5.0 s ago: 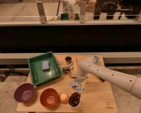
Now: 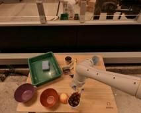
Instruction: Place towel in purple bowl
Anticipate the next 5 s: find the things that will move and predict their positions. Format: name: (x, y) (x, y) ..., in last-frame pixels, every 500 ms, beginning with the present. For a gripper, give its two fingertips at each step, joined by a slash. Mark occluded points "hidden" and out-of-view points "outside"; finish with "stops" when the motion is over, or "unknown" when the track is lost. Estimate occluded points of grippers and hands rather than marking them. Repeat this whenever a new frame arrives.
robot gripper: (79, 92)/(77, 84) (79, 92)/(77, 85) (79, 92)/(77, 85) (79, 92)/(77, 85) (78, 92)/(76, 85) (78, 92)/(76, 85) (78, 92)/(76, 86) (77, 92)/(76, 86) stops

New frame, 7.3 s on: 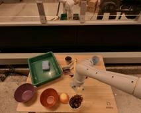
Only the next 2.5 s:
blue towel: (77, 86) (79, 88) (80, 90) (81, 89) (82, 88) (83, 87)
robot gripper: (78, 92)/(77, 89) (78, 93)/(78, 90) (79, 94)/(79, 91) (80, 93)/(79, 90) (80, 91)/(80, 88) (81, 89)/(80, 87)

